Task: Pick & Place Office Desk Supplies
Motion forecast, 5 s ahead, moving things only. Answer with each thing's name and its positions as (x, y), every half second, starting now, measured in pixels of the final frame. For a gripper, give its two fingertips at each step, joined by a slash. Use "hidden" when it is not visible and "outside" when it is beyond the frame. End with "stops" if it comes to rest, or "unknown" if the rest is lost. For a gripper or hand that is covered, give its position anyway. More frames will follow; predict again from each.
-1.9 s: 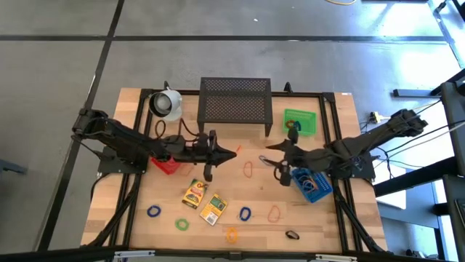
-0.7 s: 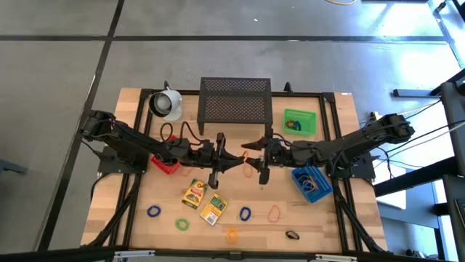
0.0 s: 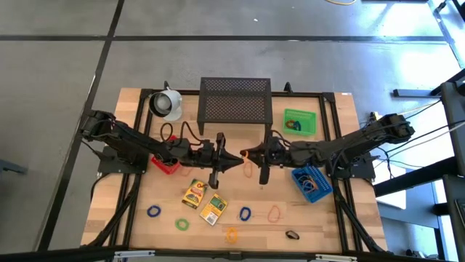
robot's left gripper: (244, 161)/(244, 161) (244, 151)/(245, 157) (234, 150)/(238, 156) (224, 153)/(228, 159) (202, 167)/(206, 173) (189, 170)/(193, 176) (189, 170)/(193, 176) (189, 170)/(193, 176) (189, 170)/(193, 176) (189, 170)/(193, 175) (185, 170)/(190, 175)
robot's right gripper: (240, 153)/(240, 152) (255, 150)/(255, 150) (291, 166)/(291, 166) (314, 176)/(315, 176) (314, 178)/(315, 178) (315, 180)/(315, 180) (318, 181)/(318, 181) (315, 185)/(320, 178) (309, 187)/(318, 176) (294, 183)/(300, 174) (291, 181)/(295, 173)

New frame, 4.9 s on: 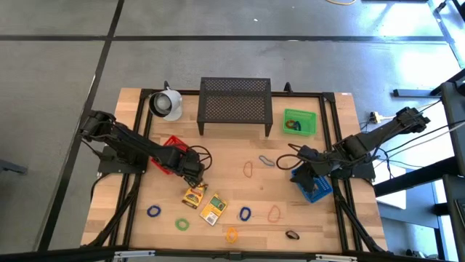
orange rubber band: hidden hidden hidden hidden (246, 167) (253, 164) (259, 160) stops
robot's left gripper: (187, 169)/(191, 174) (185, 173)/(190, 178) (187, 175)/(188, 175) (194, 170)/(194, 170) (231, 172)/(231, 172) (253, 161)/(253, 161) (255, 161)/(255, 161) (257, 156)/(257, 156) stops
robot's right gripper: (291, 181)/(295, 173) (291, 181)/(295, 173) (291, 181)/(295, 173) (291, 181)/(294, 173) (287, 174)/(292, 167) (272, 164)/(275, 154) (262, 163)/(264, 149) (254, 163)/(256, 149) (254, 158)/(256, 148) (254, 155)/(254, 155) (254, 155)/(254, 155)

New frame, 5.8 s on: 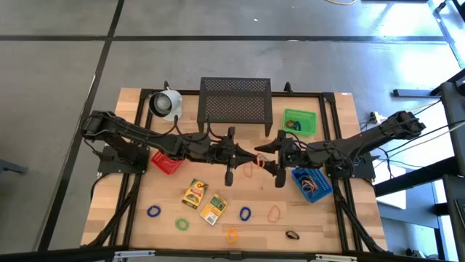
orange rubber band: (261, 160) (256, 158) (255, 159) (259, 159) (258, 161) (257, 156) (256, 150) (254, 147) (254, 147) (255, 152) hidden
robot's left gripper: (257, 158)/(257, 158) (257, 158)/(257, 158) (257, 159)/(257, 159) (258, 158)/(258, 158) (257, 161)/(257, 161) (253, 163)/(253, 163) (255, 156)/(255, 156) (256, 153)/(256, 153) (256, 153)/(256, 153) (254, 154)/(254, 157) (246, 155)/(249, 164)
robot's right gripper: (253, 161)/(254, 149) (252, 156)/(254, 145) (252, 153)/(253, 153) (253, 160)/(253, 160) (253, 163)/(253, 157) (255, 174)/(254, 160) (253, 168)/(254, 154) (248, 162)/(250, 148) (243, 161)/(245, 153) (246, 158)/(246, 158) (274, 174)/(274, 174)

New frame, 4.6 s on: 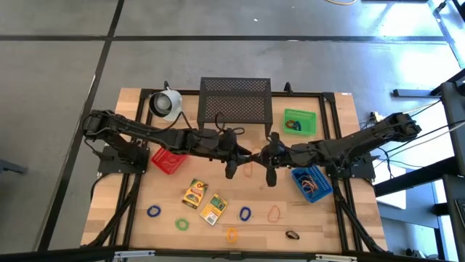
orange rubber band: (256, 153) hidden hidden hidden hidden hidden hidden hidden hidden (309, 183) (309, 183)
yellow crayon box: (195, 194) (195, 194) (195, 194) (195, 194) (195, 194) (195, 194) (194, 193) (193, 193) (205, 183) (218, 167) (217, 154)
robot's left gripper: (252, 154)/(253, 159) (242, 157)/(245, 165) (217, 165)/(222, 172) (189, 186)/(195, 192) (187, 203)/(185, 211) (188, 201)/(186, 208) (188, 201)/(187, 203) (190, 204)/(190, 204) (195, 196)/(195, 196) (209, 173)/(209, 173) (211, 156)/(211, 156)
robot's right gripper: (249, 158)/(249, 158) (284, 179)/(284, 179) (313, 188)/(313, 187) (313, 185)/(314, 182) (310, 187)/(315, 178) (313, 190)/(318, 182) (315, 193)/(321, 185) (313, 192)/(319, 184) (303, 179)/(308, 171) (291, 160)/(297, 151) (285, 143)/(293, 136)

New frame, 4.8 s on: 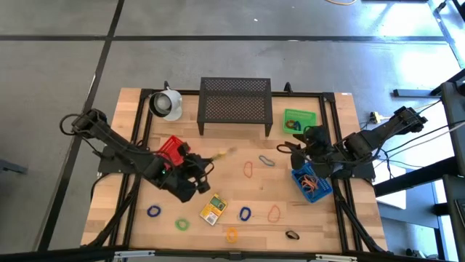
yellow crayon box: (222, 154) (210, 154) (177, 152) (172, 152) (169, 151) hidden hidden hidden hidden (162, 150) (161, 149)
robot's left gripper: (212, 160)/(212, 160) (201, 151)/(201, 151) (171, 150)/(171, 150) (165, 151)/(165, 152) (165, 151)/(165, 151) (165, 153)/(166, 153) (166, 154)/(167, 154) (163, 152)/(168, 157) (157, 148)/(164, 155) (152, 144)/(159, 151) (174, 153)/(180, 160)
robot's right gripper: (286, 143)/(293, 136) (282, 146)/(290, 138) (277, 149)/(285, 142) (276, 148)/(284, 140) (276, 148)/(284, 141) (275, 149)/(284, 142) stops

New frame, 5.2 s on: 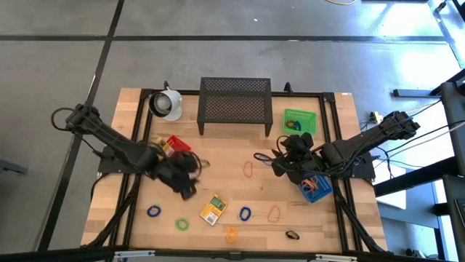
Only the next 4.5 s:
green hair tie: (182, 224) hidden hidden hidden hidden hidden (231, 171) (250, 159) (252, 161) (254, 163)
robot's left gripper: (195, 172)/(198, 180) (186, 218)/(188, 226) (186, 216)/(187, 225) (184, 206)/(183, 215) (183, 208)/(183, 211) (202, 197)/(202, 198) (236, 172)/(236, 172) (250, 163)/(250, 164) (253, 173)/(253, 173) (254, 167)/(254, 168)
robot's right gripper: (272, 150)/(281, 143) (273, 159)/(280, 151) (273, 159)/(279, 149) (272, 156)/(279, 147) (272, 153)/(279, 144) (270, 153)/(277, 144) (255, 161)/(259, 149) (250, 165)/(252, 152) (248, 162)/(251, 149) (248, 161)/(251, 148)

